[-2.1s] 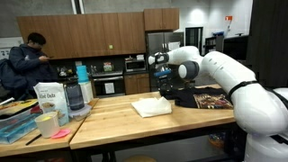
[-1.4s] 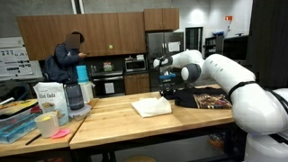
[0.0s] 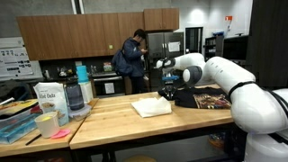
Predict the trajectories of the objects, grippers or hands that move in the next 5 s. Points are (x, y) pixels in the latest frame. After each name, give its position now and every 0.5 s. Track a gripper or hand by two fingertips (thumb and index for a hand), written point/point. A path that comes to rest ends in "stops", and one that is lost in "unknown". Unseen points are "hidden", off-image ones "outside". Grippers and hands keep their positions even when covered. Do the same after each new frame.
black printed t-shirt: (201, 98) (201, 98) (201, 96) (201, 95) (204, 94) (207, 93) stops
human hand: (146, 50)/(148, 51) (166, 49)/(167, 50) outside outside outside outside outside outside outside outside outside
gripper: (171, 99)/(170, 99) (170, 99)/(170, 99) (170, 91)/(170, 91) (179, 81)/(178, 81) (192, 77)/(191, 77) (203, 79)/(203, 78) (215, 88)/(213, 87) (224, 91)/(218, 87) (228, 91)/(219, 85) (226, 89)/(216, 85) (214, 89)/(204, 88)

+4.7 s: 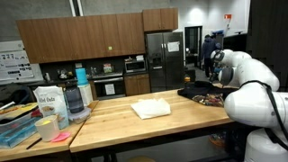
black printed t-shirt: (209, 94) (209, 94) (209, 94) (209, 94) (209, 94) (209, 94) (209, 94) (208, 95) (203, 96) (199, 97) (194, 98)
gripper: (222, 89)/(211, 86) (206, 90)/(196, 90) (192, 86)/(183, 86) (195, 78)/(186, 77) (205, 79)/(197, 78) (216, 83)/(207, 82) (221, 89)/(212, 88) (215, 91)/(207, 90) (209, 92)/(200, 92) (200, 94)/(190, 93) (189, 96)/(179, 94)

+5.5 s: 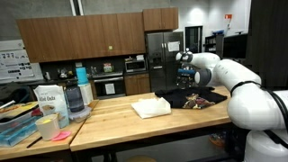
gripper: (188, 89)/(179, 88) (199, 81)/(190, 79) (214, 80)/(205, 77) (211, 83)/(201, 80) (201, 87)/(192, 85) (208, 83)/(198, 81) (217, 81)/(207, 78) (214, 86)/(204, 83) (214, 88)/(204, 85) (212, 89)/(204, 86) (210, 91)/(203, 89)

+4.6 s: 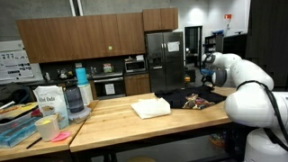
black printed t-shirt: (191, 97) (191, 97) (190, 97) (189, 96) (186, 94) (184, 94) (182, 97) (180, 101) (180, 102) (178, 99) (177, 98)
gripper: (212, 89)/(203, 87) (209, 92)/(203, 89) (206, 90)/(204, 89) (200, 81)/(199, 80) (189, 78)/(188, 78) (181, 81)/(180, 81) (174, 85)/(173, 85) (173, 95)/(172, 95) (182, 103)/(181, 103) (179, 97)/(175, 100) (173, 91)/(169, 96)

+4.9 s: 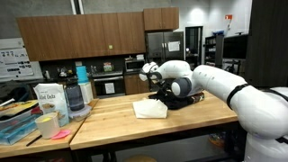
gripper: (173, 92)/(169, 97) (170, 87)/(166, 92) (171, 83)/(168, 88) (171, 83)/(168, 88) (171, 84)/(167, 89) (161, 82)/(160, 87) (151, 80)/(150, 86) (151, 82)/(151, 89) (147, 84)/(148, 92) (145, 86)/(147, 93) (125, 90)/(130, 97)

